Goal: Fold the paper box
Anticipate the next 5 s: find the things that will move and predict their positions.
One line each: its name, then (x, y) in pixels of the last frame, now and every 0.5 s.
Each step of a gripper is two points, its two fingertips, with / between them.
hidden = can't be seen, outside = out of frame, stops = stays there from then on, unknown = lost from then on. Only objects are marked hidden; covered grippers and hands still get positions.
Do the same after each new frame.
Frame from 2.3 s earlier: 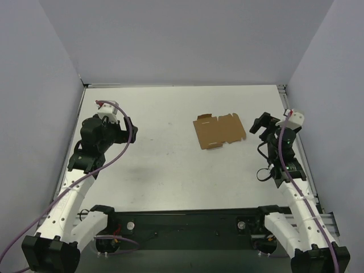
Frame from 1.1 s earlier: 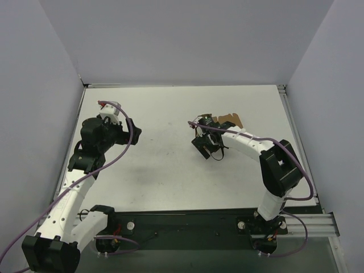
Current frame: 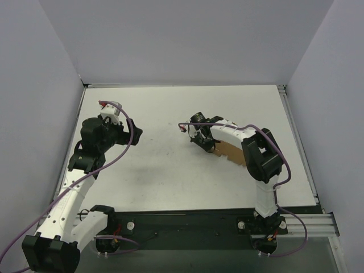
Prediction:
brown cardboard box blank: (227, 146) (211, 149) (197, 150) (197, 153) (198, 157) (198, 161) (198, 163) (198, 165) (198, 156) (199, 150) (199, 151)
robot's left gripper: (123, 127)/(141, 130) (137, 128)/(152, 131) (166, 137)/(176, 137) (181, 145)/(183, 145) (182, 143)/(182, 143) (177, 152)/(177, 152) (177, 154)/(177, 154) (178, 155)/(178, 155) (155, 127)/(165, 137) (161, 142)/(171, 149) (169, 145)/(174, 148)
robot's right gripper: (207, 151)/(208, 149) (194, 150)/(196, 148) (180, 159)/(182, 156) (180, 157)/(182, 155) (187, 155)/(202, 141) (212, 145)/(229, 135) (208, 147)/(221, 138) (211, 145)/(213, 143) (213, 147)/(216, 146) (218, 141)/(221, 140) (217, 141)/(220, 140)

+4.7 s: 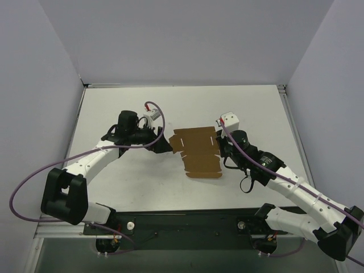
brown cardboard box blank: (199, 151) (199, 152) (197, 164) (196, 171) (196, 172) (197, 171) (193, 173) (191, 172) (193, 173) stops
robot's left gripper: (164, 144)/(172, 149) (174, 147)/(174, 147) (175, 153)/(175, 153) (175, 157)/(175, 157) (171, 151)/(176, 159) (167, 152)/(177, 157) (177, 170)/(185, 173) (179, 171)/(186, 174) (170, 149)/(179, 154) (182, 141)/(189, 143) (192, 142)/(198, 143)
robot's right gripper: (218, 141)/(221, 140) (217, 142)/(219, 141) (208, 148)/(225, 140) (199, 157)/(206, 150) (198, 157)/(200, 155) (199, 157)/(201, 155) (197, 161)/(199, 160) (195, 163)/(197, 162) (199, 165)/(201, 163) stops

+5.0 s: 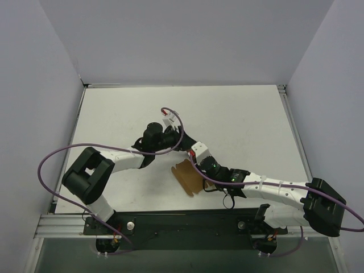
robot's left gripper: (192, 142)/(198, 143) (192, 149)/(197, 149) (189, 151)/(195, 151) (190, 140)/(196, 140) (190, 145)/(196, 146) (191, 152)/(197, 153) (192, 152)/(197, 152) (195, 152)/(199, 151) (196, 152)/(199, 152) (195, 153)/(198, 153) (194, 154)/(197, 154)
robot's right gripper: (200, 165)/(202, 163) (201, 164)/(203, 163) (201, 164)/(203, 163) (201, 164)/(203, 163) (201, 164)/(203, 163) (201, 164)/(203, 162) (201, 164)/(203, 162) (200, 167)/(204, 164) (197, 173)/(211, 163) (201, 161)/(216, 159) (198, 167)/(211, 165)

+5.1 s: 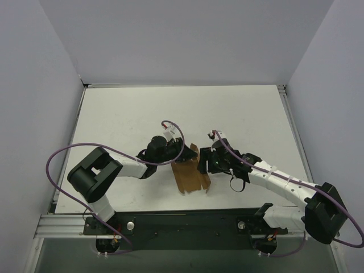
brown cardboard box blank: (191, 171) (192, 172) (193, 173) (193, 175) (193, 179) stops
robot's left gripper: (194, 154)/(197, 154) (193, 156)/(196, 156) (193, 157)/(195, 157) (181, 160)/(188, 160) (166, 148)/(174, 148) (171, 145)/(179, 146) (177, 158)/(184, 162) (181, 162)/(187, 167) (185, 164)/(190, 171) (187, 163)/(190, 168) (190, 163)/(192, 167)
robot's right gripper: (198, 168)/(210, 166) (198, 169)/(209, 167) (198, 170)/(205, 168) (200, 171)/(206, 168) (200, 175)/(205, 171) stops

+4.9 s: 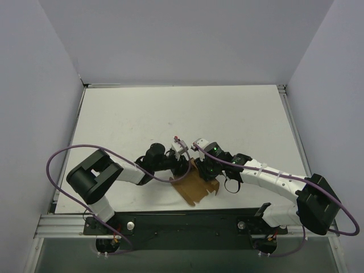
robot's left gripper: (190, 163)/(192, 168) (192, 163)/(194, 166) (194, 161)/(196, 163) (195, 159)/(196, 161) (196, 159)/(197, 160) (196, 161)/(198, 162) (196, 160)/(199, 164) (196, 162)/(198, 164) (196, 162)/(197, 164) (195, 160)/(196, 162) (193, 159)/(194, 160)

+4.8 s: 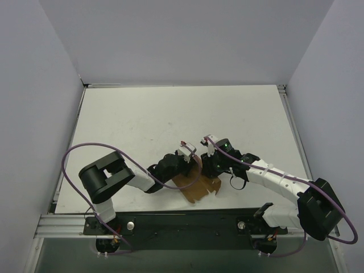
robot's left gripper: (193, 160)/(194, 161) (192, 160)/(193, 161) (187, 166)/(192, 171) (184, 164)/(189, 169) (188, 160)/(192, 163) (191, 161)/(191, 162) (191, 159)/(191, 159) (191, 158)/(191, 159) (191, 158)/(192, 159) (179, 160)/(180, 161) (174, 163)/(174, 164)
robot's right gripper: (202, 173)/(207, 171) (201, 173)/(205, 170) (200, 175)/(204, 172) (199, 175)/(204, 172) (199, 175)/(204, 172) (200, 175)/(204, 172) (200, 173)/(205, 170) (200, 172)/(205, 170) (201, 173)/(206, 170) (202, 175)/(216, 169) (200, 163)/(212, 166)

